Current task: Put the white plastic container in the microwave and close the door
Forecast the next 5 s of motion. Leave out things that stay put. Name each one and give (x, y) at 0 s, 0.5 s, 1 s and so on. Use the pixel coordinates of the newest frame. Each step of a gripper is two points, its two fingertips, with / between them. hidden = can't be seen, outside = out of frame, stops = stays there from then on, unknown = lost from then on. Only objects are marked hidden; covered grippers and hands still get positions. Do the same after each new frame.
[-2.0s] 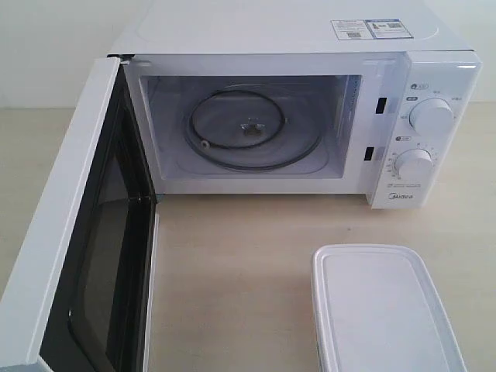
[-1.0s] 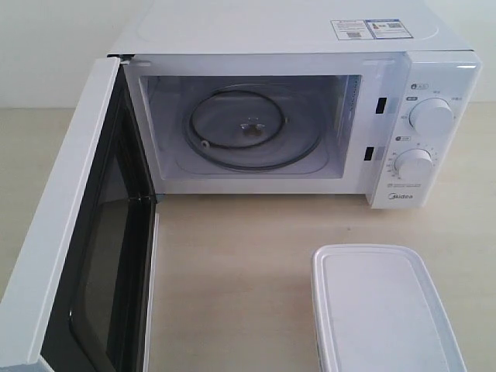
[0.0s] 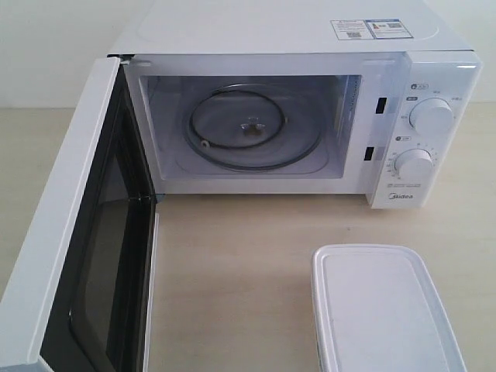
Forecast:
robot's right gripper: outside outside outside outside outside outside (455, 185)/(455, 185) (461, 274)/(461, 274) (450, 286)/(483, 315) (439, 302)/(471, 330) (425, 293)/(455, 320)

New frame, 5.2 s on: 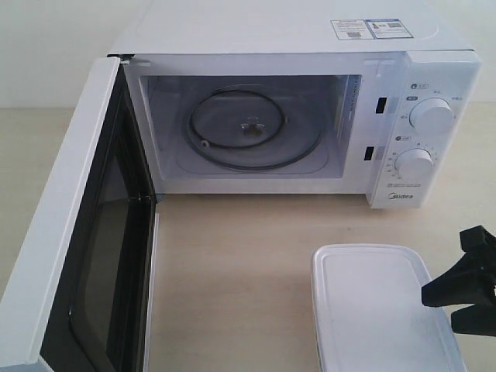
white plastic container: (383, 319) (383, 319) (383, 319) (373, 321) (361, 319) (345, 301) (326, 272) (330, 243) (350, 217) (359, 205) (356, 188)
robot's right gripper: (422, 295)/(452, 322) (422, 298)/(451, 325) (423, 303)/(445, 324) (413, 319)/(434, 336) (413, 328)/(421, 333) (398, 317)/(406, 323) (397, 276)/(402, 280) (401, 246)/(406, 251) (425, 240)/(430, 245) (455, 208)/(460, 214) (429, 211)/(434, 217)

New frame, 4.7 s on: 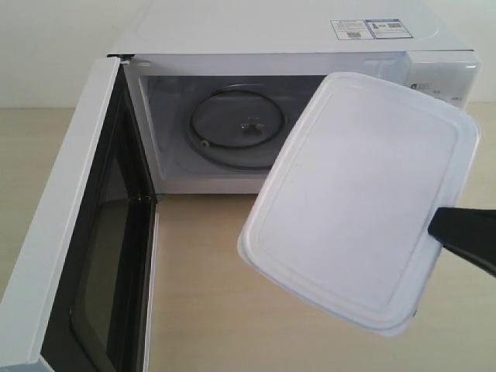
white plastic container: (359, 202) (353, 178) (293, 212) (267, 198) (250, 185) (247, 170) (247, 148) (247, 126) (248, 123) stops
robot's right gripper: (434, 220)/(439, 225) (424, 203)/(428, 210) (362, 238)/(366, 243) (321, 230)/(325, 236) (275, 208)/(278, 215) (276, 192)/(278, 200) (265, 165)/(267, 172) (267, 130)/(269, 137) (255, 132)/(257, 138) (255, 116)/(264, 143) (227, 119)/(247, 141)

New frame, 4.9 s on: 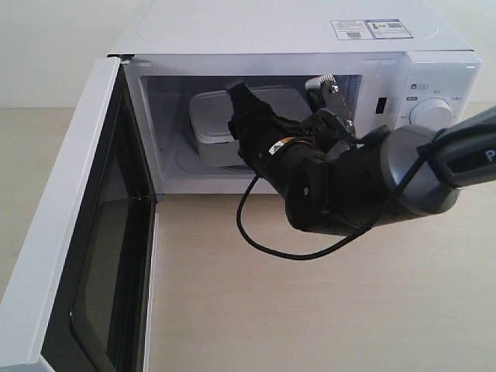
robot's right gripper: (237, 113)/(252, 139) (232, 149)/(236, 149) (244, 142)/(244, 142) (229, 132)/(229, 132) (230, 136)/(230, 136) (200, 163)/(200, 162) (257, 208)/(257, 208) (314, 331)/(314, 331) (318, 348)/(318, 348) stops

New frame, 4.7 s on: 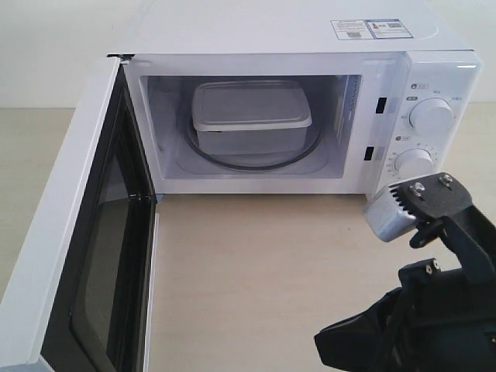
robot's right gripper: (318, 348)/(318, 348) (340, 302)/(340, 302) outside outside outside outside stops

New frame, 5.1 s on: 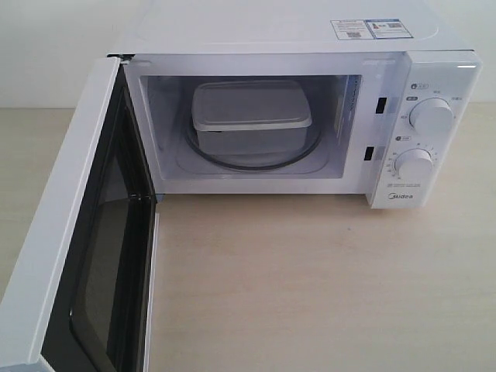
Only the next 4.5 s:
white microwave door: (91, 236) (91, 236) (110, 236) (156, 236) (229, 216) (243, 204) (243, 204) (259, 187) (263, 170) (263, 167)
robot's left gripper: outside outside (23, 197)/(26, 199) (117, 207)/(119, 209) (184, 175)/(187, 177) (182, 163)/(185, 165) (174, 156)/(177, 158) (242, 136)/(245, 138) (250, 106)/(252, 108) (244, 69)/(247, 71)
robot's right gripper: outside outside outside outside outside outside outside outside outside (401, 56)/(401, 56)

